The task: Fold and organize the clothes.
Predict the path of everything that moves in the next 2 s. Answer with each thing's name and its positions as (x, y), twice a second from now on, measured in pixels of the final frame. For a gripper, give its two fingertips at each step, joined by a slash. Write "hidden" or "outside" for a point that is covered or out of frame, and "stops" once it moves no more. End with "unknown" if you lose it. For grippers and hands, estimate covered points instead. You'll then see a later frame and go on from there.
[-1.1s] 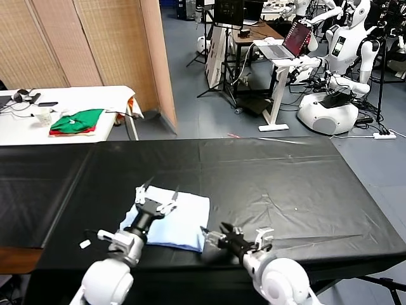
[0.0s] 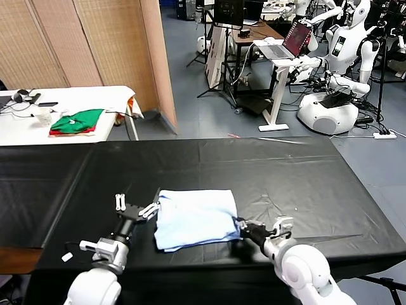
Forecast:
robot's left gripper: (135, 181)/(162, 188) (135, 188)/(162, 193) (128, 205)/(155, 206) (115, 233)/(144, 233) (113, 247)/(143, 248)
robot's right gripper: (229, 217)/(226, 217) (260, 207)/(237, 211) (281, 203)/(254, 208) (301, 232)/(270, 235) (303, 266)/(270, 270)

